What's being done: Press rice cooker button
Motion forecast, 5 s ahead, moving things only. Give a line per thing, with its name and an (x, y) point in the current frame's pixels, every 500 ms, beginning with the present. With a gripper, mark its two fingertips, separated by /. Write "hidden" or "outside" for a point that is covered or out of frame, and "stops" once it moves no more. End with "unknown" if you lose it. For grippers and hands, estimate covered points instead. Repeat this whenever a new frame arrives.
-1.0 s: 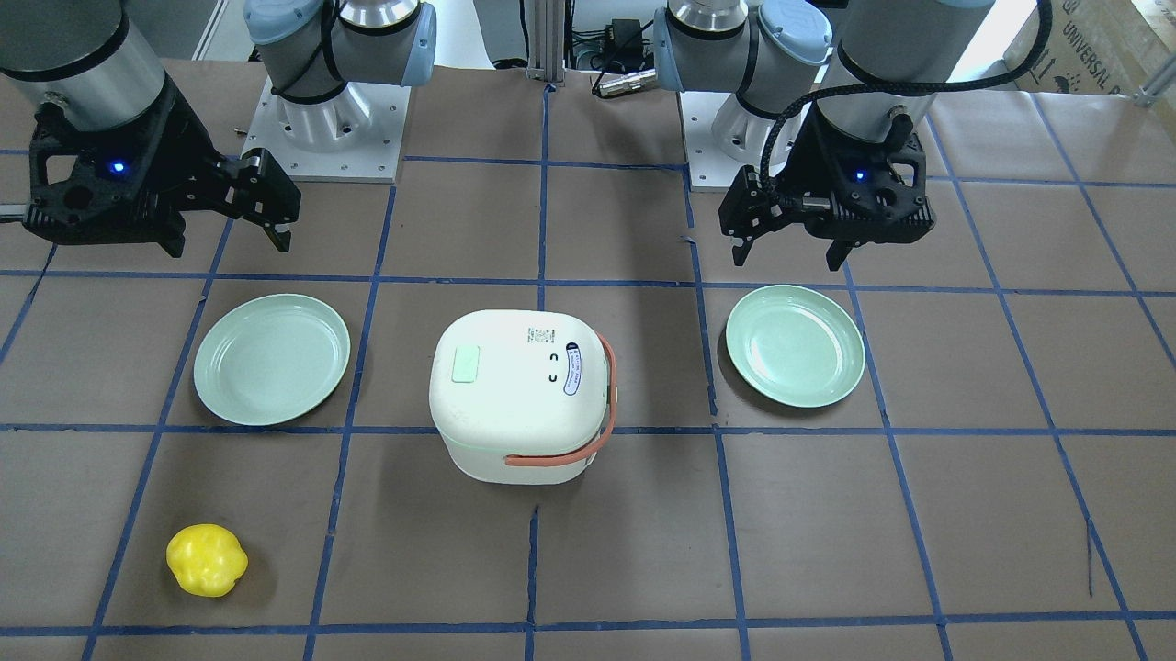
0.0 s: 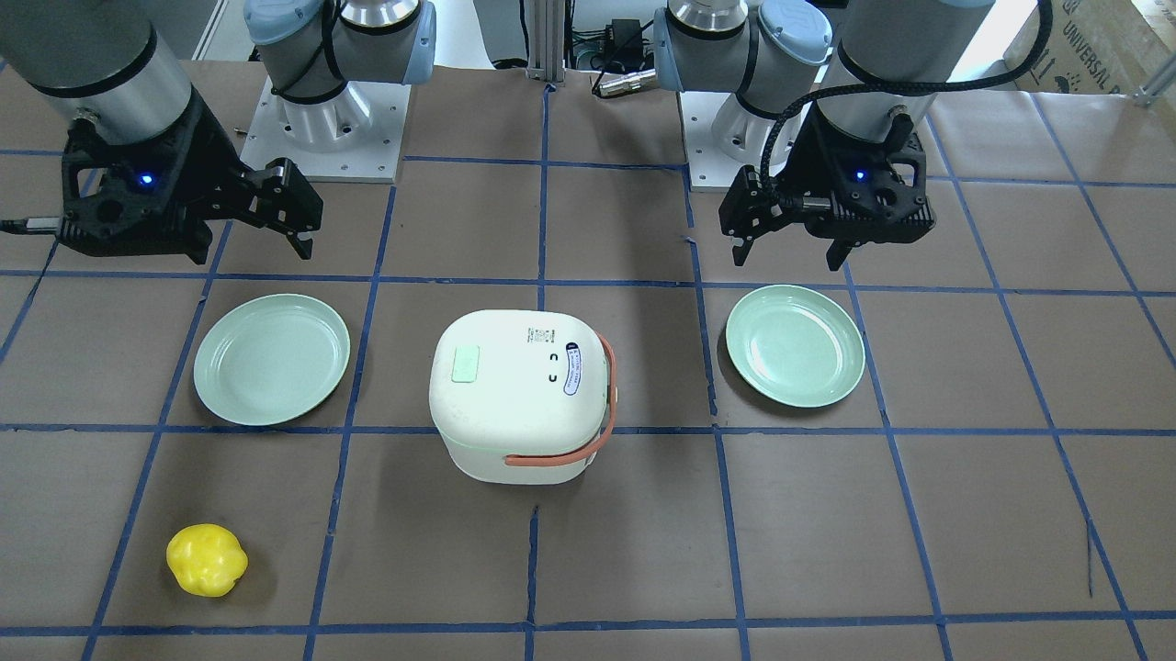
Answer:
robot's right gripper: (306, 254)/(209, 258) (370, 324)/(287, 324) (423, 361)/(409, 361) (462, 375)/(457, 375) (466, 377)/(461, 377) (466, 377)/(461, 377) (466, 379)/(462, 378) (466, 378)/(461, 378) (464, 379)/(460, 379) (463, 378)/(458, 378) (454, 334)/(447, 334)

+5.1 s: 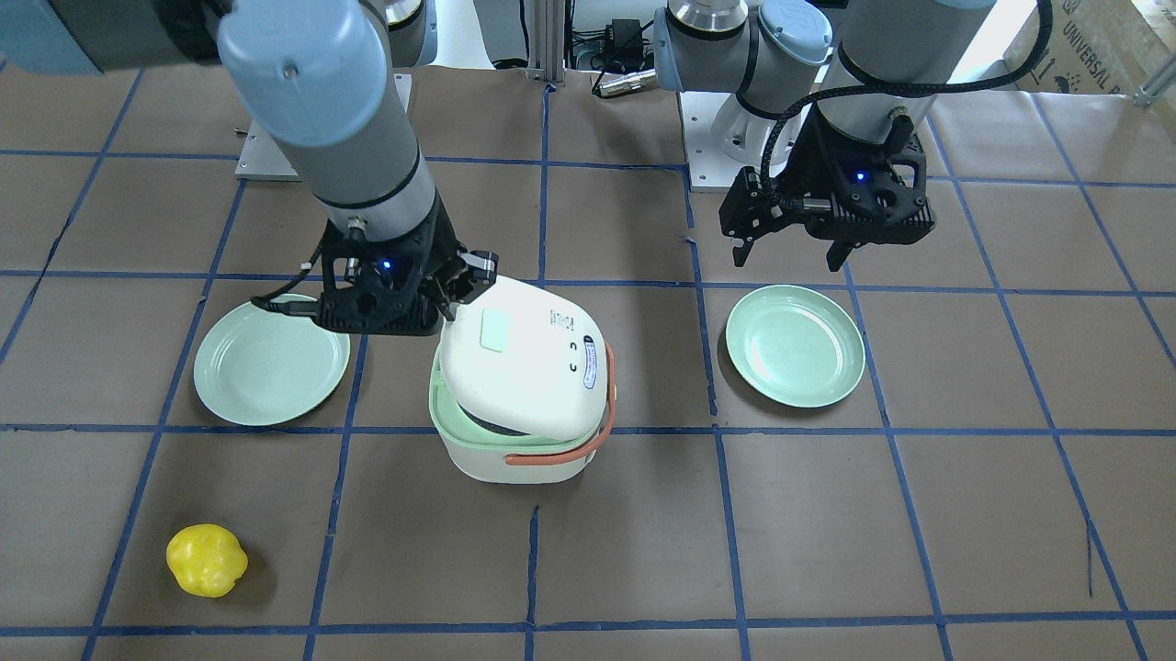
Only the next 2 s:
robot's right gripper: (450, 316)/(442, 316) (407, 221)/(365, 220) (308, 225)/(200, 234) (292, 234)/(189, 245) (308, 228)/(210, 238)

